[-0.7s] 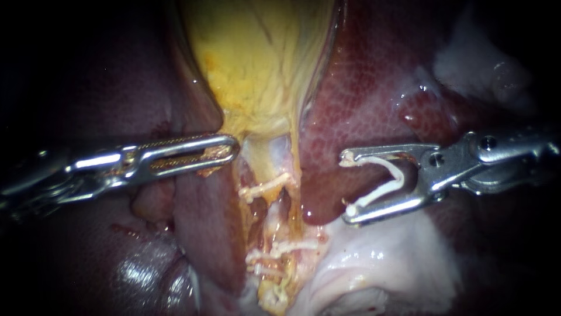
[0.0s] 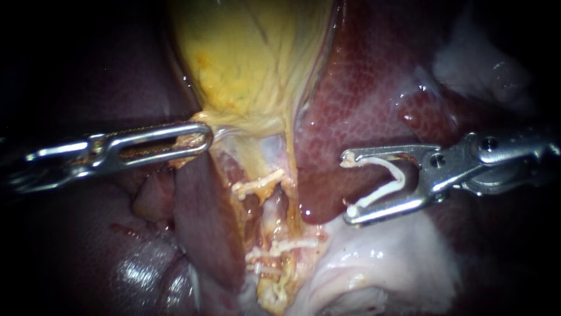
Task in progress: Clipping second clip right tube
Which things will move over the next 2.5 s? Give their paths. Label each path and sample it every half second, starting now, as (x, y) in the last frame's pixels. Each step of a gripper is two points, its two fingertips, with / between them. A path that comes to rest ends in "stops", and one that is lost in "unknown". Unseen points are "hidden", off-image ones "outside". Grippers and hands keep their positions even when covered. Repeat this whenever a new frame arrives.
white surgical clip: (377, 184) (358, 196) (330, 203) (310, 213) (299, 234) (290, 251)
yellow gallbladder: (252, 61) (243, 61) (240, 61) stops
left gripper: (211, 133)/(210, 140) (190, 131)/(189, 137) (186, 133)/(185, 139) (185, 133)/(184, 139) (184, 130)/(183, 136) (183, 127)/(182, 133)
right gripper: (343, 157)/(346, 219) (327, 168)/(329, 228) (304, 178)/(303, 231) (289, 191)/(285, 240) (285, 213)/(275, 260) (282, 230)/(267, 276)

